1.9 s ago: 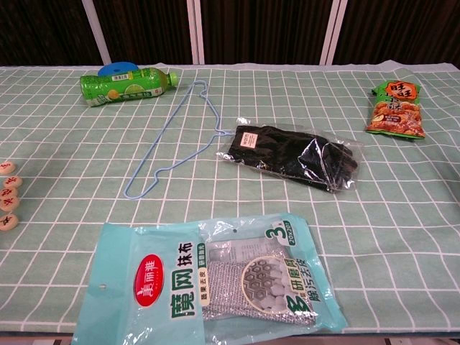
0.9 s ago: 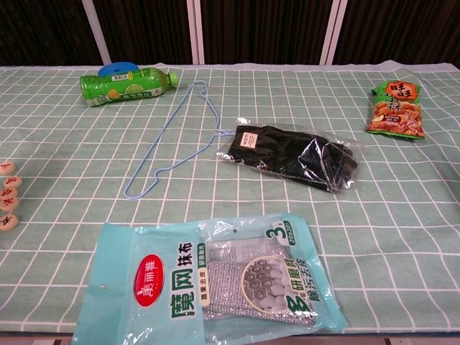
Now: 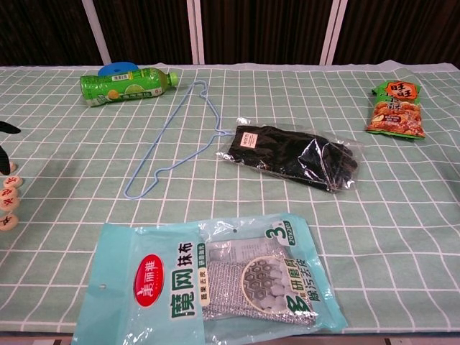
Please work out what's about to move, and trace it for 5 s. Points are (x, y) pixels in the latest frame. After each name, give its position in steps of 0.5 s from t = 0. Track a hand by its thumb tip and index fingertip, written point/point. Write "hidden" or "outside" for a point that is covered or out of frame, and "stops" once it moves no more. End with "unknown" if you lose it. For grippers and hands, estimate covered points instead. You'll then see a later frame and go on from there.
round wooden Chinese chess piece: (9, 204) (9, 204) (9, 204) (9, 204) (9, 204) (9, 204) (10, 203) (11, 203) (11, 199) (3, 194) hidden
left hand: (0, 198)/(7, 173) (0, 207)/(9, 184) (0, 211)/(11, 188) (1, 212)/(20, 191) (0, 213)/(18, 195) (1, 212)/(18, 196) (4, 209)/(20, 194) (5, 210)/(20, 196) (4, 207)/(19, 193) (1, 202)/(10, 188) (0, 214)/(2, 200)

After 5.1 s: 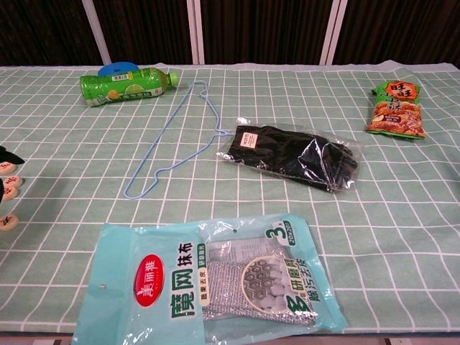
round wooden Chinese chess piece: (12, 183) (12, 183) (12, 183) (12, 183) (12, 183) (12, 183) (12, 183) (12, 183) (12, 183) (9, 183) (2, 184)
left hand: (0, 218)/(0, 203) (0, 222)/(10, 207) (0, 224)/(14, 208) (0, 225)/(14, 208) (0, 225)/(14, 208) (0, 222)/(15, 204) (0, 205)/(16, 183) (0, 190)/(16, 164) (1, 196)/(20, 172) (1, 202)/(20, 181) (0, 203)/(12, 187)

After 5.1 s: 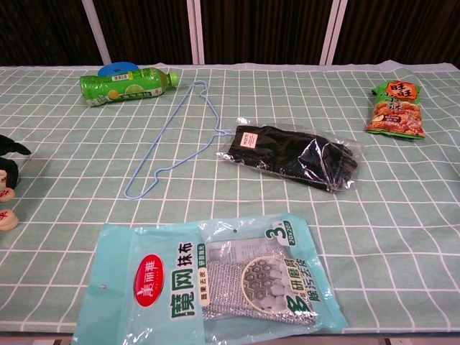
round wooden Chinese chess piece: (5, 195) (5, 195) (4, 195) (4, 192) (3, 188) hidden (0, 211) stops
round wooden Chinese chess piece: (0, 175) (2, 175) (3, 175) (4, 172) (5, 167) stops
left hand: (0, 203)/(10, 188) (0, 203)/(14, 188) (0, 204)/(14, 190) (0, 201)/(13, 187) (0, 201)/(10, 186) (0, 216)/(2, 202) (0, 220)/(7, 205) (0, 221)/(9, 205) (0, 222)/(12, 206) (0, 213)/(18, 194) (0, 190)/(1, 169)

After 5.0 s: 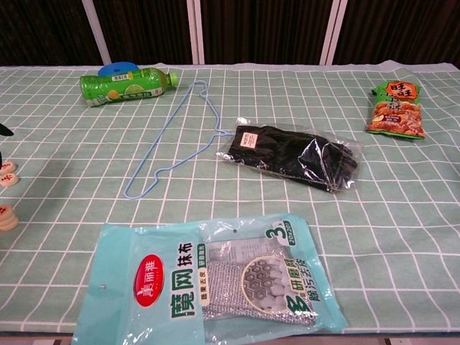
round wooden Chinese chess piece: (8, 180) (8, 180) (8, 180) (7, 180) (4, 182) (2, 182) (4, 179) (10, 184) (1, 199) (1, 206) (2, 207)
left hand: (0, 190)/(0, 169) (0, 185)/(17, 164) (2, 185)/(23, 166) (0, 189)/(18, 173) (0, 191)/(13, 176) (0, 191)/(10, 177) (0, 188)/(11, 173) (3, 192)/(18, 177) (0, 207)/(9, 192) (0, 214)/(8, 198) (0, 216)/(8, 200)

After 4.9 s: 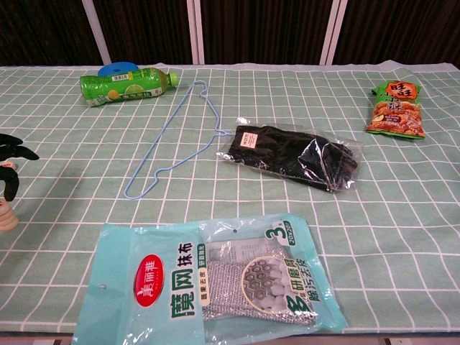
left hand: (0, 216)/(9, 200) (0, 216)/(7, 198) (0, 187)/(0, 164) (0, 166)/(1, 142) (0, 175)/(6, 155) (3, 175)/(17, 160) (2, 175)/(15, 161) (0, 177)/(11, 163) (0, 175)/(11, 162) (1, 174)/(9, 161) (0, 182)/(2, 168)

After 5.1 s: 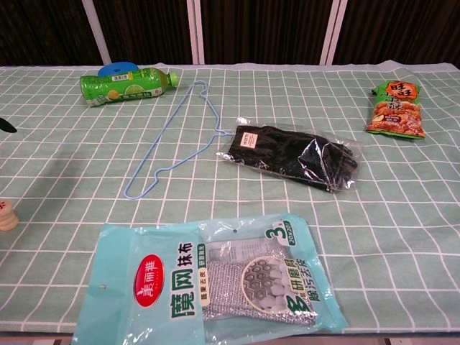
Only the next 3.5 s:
round wooden Chinese chess piece: hidden (0, 193) (0, 198) (0, 201) stops
left hand: (0, 184)/(0, 170) (0, 201)/(1, 186) (0, 208)/(6, 193) (0, 210)/(5, 195) (0, 211)/(6, 194) (0, 211)/(8, 193) outside outside

